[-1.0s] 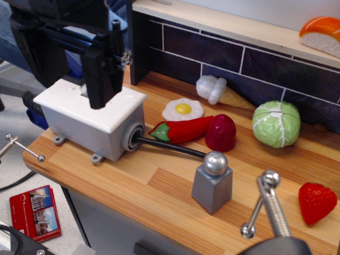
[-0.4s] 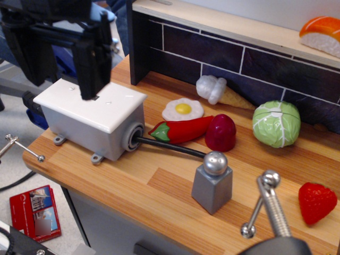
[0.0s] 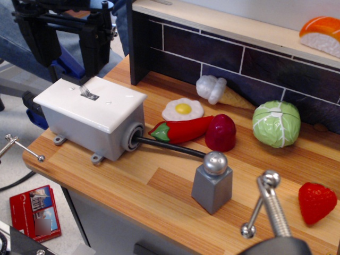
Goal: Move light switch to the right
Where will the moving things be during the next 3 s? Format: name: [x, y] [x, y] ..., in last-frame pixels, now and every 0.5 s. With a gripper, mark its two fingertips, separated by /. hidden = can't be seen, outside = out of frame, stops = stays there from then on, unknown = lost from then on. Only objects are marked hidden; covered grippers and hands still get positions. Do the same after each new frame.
light switch toggle: [86, 91] [86, 91] [86, 91] [86, 91] [86, 91] [87, 91] [93, 92]
black robot gripper: [47, 66]/[91, 75] [55, 59]/[94, 68] [55, 66]/[90, 76] [57, 80]/[91, 90] [61, 91]/[92, 103] [69, 93]/[93, 101] [87, 97]/[99, 101]

